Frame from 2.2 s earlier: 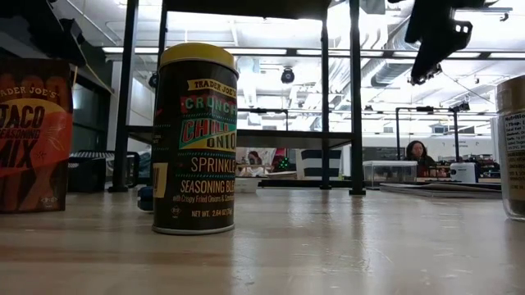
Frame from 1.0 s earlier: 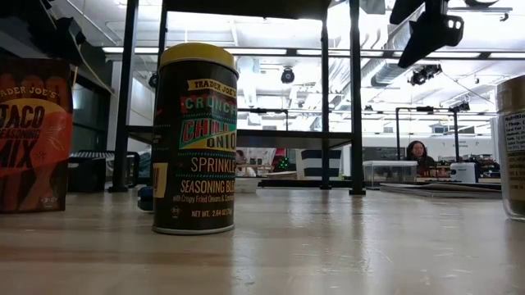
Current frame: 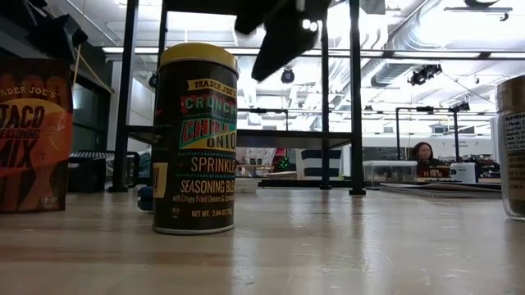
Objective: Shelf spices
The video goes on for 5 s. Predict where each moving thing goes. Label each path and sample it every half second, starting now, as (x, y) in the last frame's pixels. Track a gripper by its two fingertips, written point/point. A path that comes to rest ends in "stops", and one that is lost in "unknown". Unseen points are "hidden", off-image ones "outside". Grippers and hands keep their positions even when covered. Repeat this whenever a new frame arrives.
chili onion seasoning can with yellow lid: (195, 139) (195, 139) (195, 139) (195, 139) (195, 139) (195, 139) (138, 141) (126, 142) stops
glass spice jar: (523, 147) (523, 147) (523, 147) (523, 147) (523, 147) (523, 147) (523, 147) (523, 147) (523, 147) (486, 137) (449, 126)
robot's left gripper: (78, 61)/(42, 32) (16, 67)/outside outside (7, 44)/(7, 44) outside outside outside outside outside outside outside
robot's right gripper: (237, 60)/(252, 91) (329, 59)/(325, 71) (391, 70)/(385, 71) (364, 39)/(382, 81) (312, 115)/(312, 116) (244, 153)/(244, 153) (175, 106)/(175, 106) (438, 62)/(438, 62) outside (381, 85)/(381, 85) outside

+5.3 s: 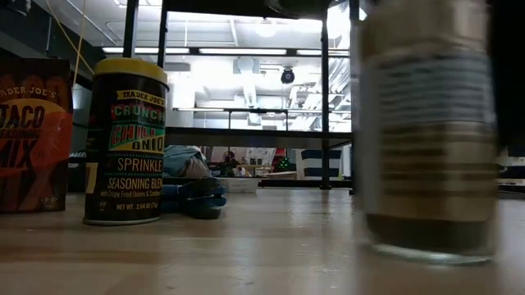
glass spice jar: (427, 120) (270, 121) (114, 122) (20, 123) stops
robot's left gripper: outside outside outside (37, 2)/(37, 2) outside outside outside outside outside outside outside
robot's right gripper: (445, 190)/(445, 190) (246, 131)/(246, 131) outside (404, 15)/(404, 15) (379, 7)/(379, 7) (364, 7)/(364, 7) (371, 8)/(371, 8) (371, 9)/(371, 9) (368, 10)/(368, 10) stops

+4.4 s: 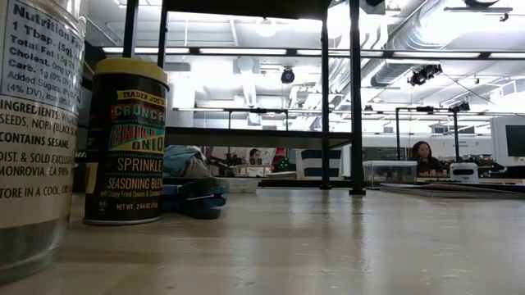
chili onion seasoning can with yellow lid: (126, 142) (126, 142) (126, 142) (126, 142) (124, 141) (122, 140) (138, 114) (166, 72) (193, 29) (208, 11) (215, 11)
blue-handled pliers: (185, 199) (185, 199) (185, 199) (185, 199) (185, 199) (187, 199) (192, 199) (198, 198) (204, 197) stops
robot's left gripper: outside outside (96, 48)/(9, 24) (161, 73)/(98, 58) (167, 90)/(100, 76) (172, 117)/(111, 108) (197, 16)/(180, 2) outside outside outside outside
robot's right gripper: (366, 11)/(366, 11) (368, 13)/(368, 13) (366, 13)/(366, 13) (366, 14)/(366, 14) (368, 15)/(368, 15) (368, 15)/(368, 15) outside outside outside/(217, 17) (193, 8)/(210, 24) (197, 16)/(208, 24)

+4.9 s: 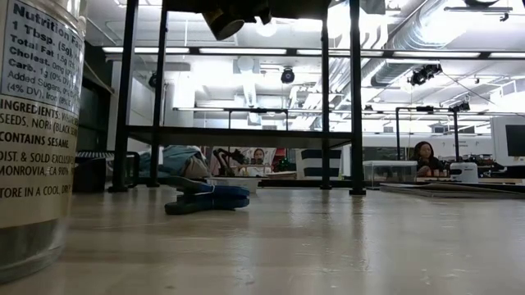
chili onion seasoning can with yellow lid: (214, 10) (218, 16) (196, 50) (173, 84) (168, 100) (167, 98) (167, 98) (169, 99) stops
robot's right gripper: (197, 16)/(209, 25) (198, 24)/(212, 34) (145, 23)/(163, 42) (157, 82)/(176, 92) (152, 99)/(176, 105) (143, 99)/(170, 103) (154, 94)/(181, 99) (152, 93)/(178, 98) (165, 98)/(189, 100) (161, 76)/(184, 81) (170, 5)/(191, 19)

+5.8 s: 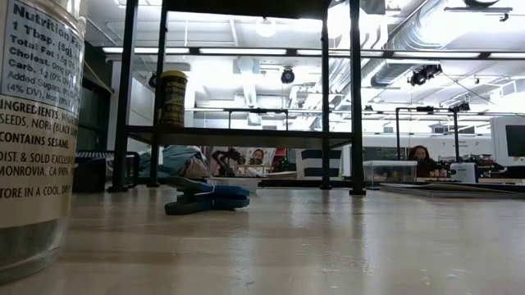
taco seasoning mix box: hidden hidden hidden hidden hidden hidden hidden (181, 1) (222, 1) (232, 1) (236, 16)
robot's left gripper: outside outside outside outside (19, 122)/outside outside outside outside outside outside outside

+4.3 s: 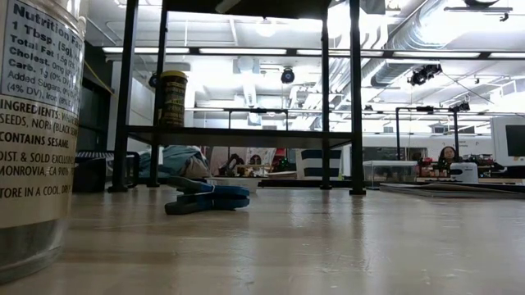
taco seasoning mix box: (228, 0) (239, 2) (231, 38) (223, 74) (211, 97) (210, 103) (202, 104) (198, 105) stops
robot's right gripper: outside outside outside/(198, 5) (218, 71)/(227, 74) (209, 95)/(218, 97) (200, 102)/(223, 106) (181, 93)/(207, 98) (188, 70)/(212, 73) (194, 39)/(214, 44) (207, 104)/(207, 104) (200, 96)/(200, 96)

